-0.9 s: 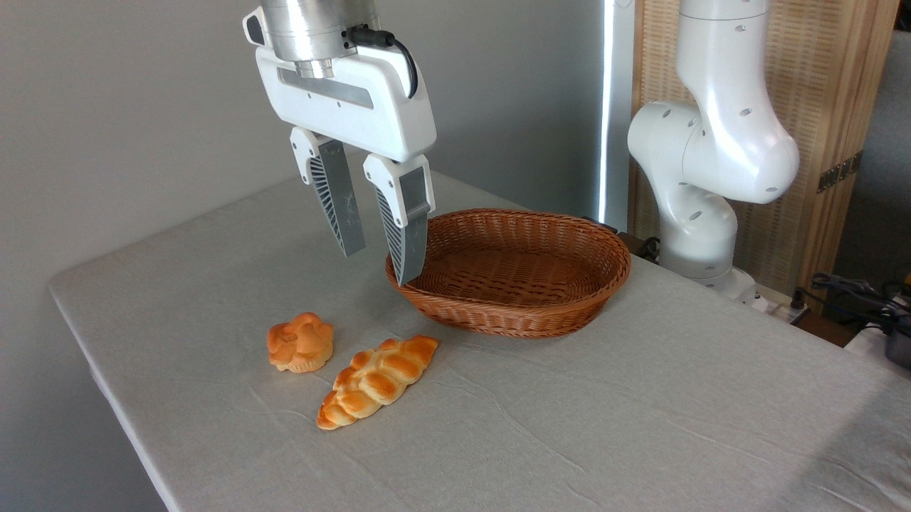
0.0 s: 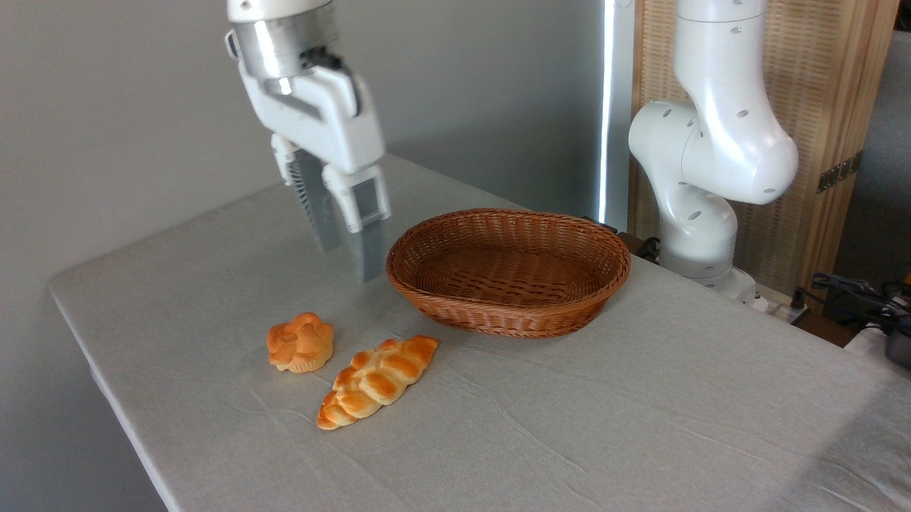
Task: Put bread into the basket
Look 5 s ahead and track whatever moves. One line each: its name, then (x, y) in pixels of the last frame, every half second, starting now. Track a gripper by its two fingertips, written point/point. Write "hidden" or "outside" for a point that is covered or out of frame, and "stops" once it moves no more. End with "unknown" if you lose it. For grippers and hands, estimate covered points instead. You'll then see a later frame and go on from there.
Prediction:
small round bread roll: (300, 343) (300, 343) (300, 343) (299, 343) (303, 335) (376, 293) (438, 252) (434, 246) (443, 263) stops
white robot gripper with grey fingers: (329, 249)/(372, 279) (298, 300)/(316, 330) (297, 324)/(306, 351) (300, 335)/(306, 354) (303, 329)/(308, 339) (375, 283)/(380, 290) (437, 242)/(442, 247) (428, 233)/(438, 246) (416, 233)/(433, 257) (353, 212)/(387, 247) (345, 222)/(388, 255)

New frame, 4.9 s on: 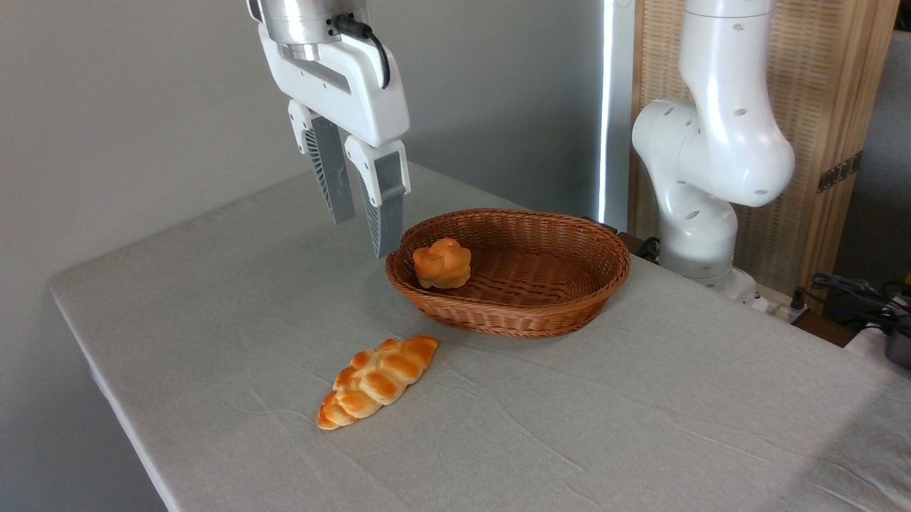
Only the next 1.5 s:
white robot gripper with grey fingers: (344, 222)/(387, 255) (349, 223)/(393, 255) (357, 225)/(401, 256) (360, 228)/(407, 259)

